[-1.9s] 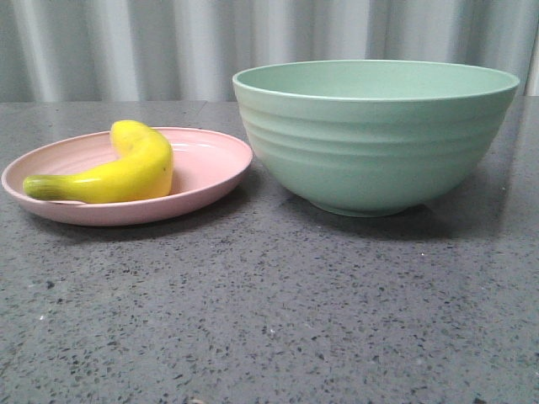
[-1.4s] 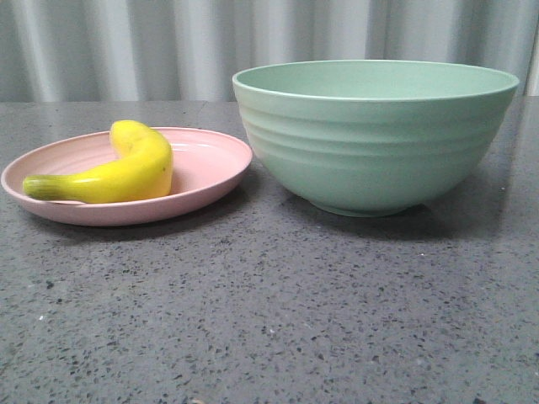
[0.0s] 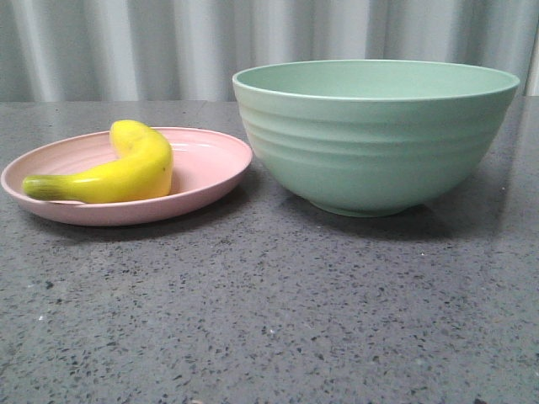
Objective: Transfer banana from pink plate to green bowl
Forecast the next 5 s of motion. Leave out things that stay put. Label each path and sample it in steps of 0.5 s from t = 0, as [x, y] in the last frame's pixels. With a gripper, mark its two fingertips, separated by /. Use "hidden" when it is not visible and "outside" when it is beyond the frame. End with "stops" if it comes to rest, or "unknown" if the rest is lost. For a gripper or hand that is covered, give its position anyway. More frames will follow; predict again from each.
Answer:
yellow banana: [123, 171] [123, 171] [123, 171] [123, 171] [123, 171] [123, 171] [123, 171] [126, 171] [139, 172] [148, 154] [145, 64]
left gripper: outside outside outside outside outside outside [54, 52]/[23, 47] [173, 156]/[117, 147] [185, 184]/[148, 162] [175, 170]/[155, 152] [172, 72]/[153, 62]

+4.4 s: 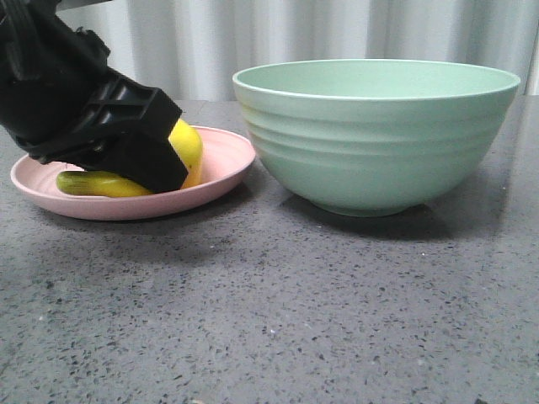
yellow banana: [151, 168] [135, 95] [227, 28] [341, 71] [370, 66] [369, 42] [382, 49] [404, 76] [359, 107] [350, 109] [350, 109]
left gripper: [179, 185]/[158, 167] [162, 108]/[143, 93] [261, 34]/[235, 30] [384, 89]/[350, 80] [415, 96]/[380, 90] outside outside outside outside outside outside
right gripper: outside outside outside outside [404, 13]/[452, 26] [404, 4]/[453, 12] [400, 1]/[451, 12] [393, 4]/[448, 22] [385, 3]/[437, 35] outside outside

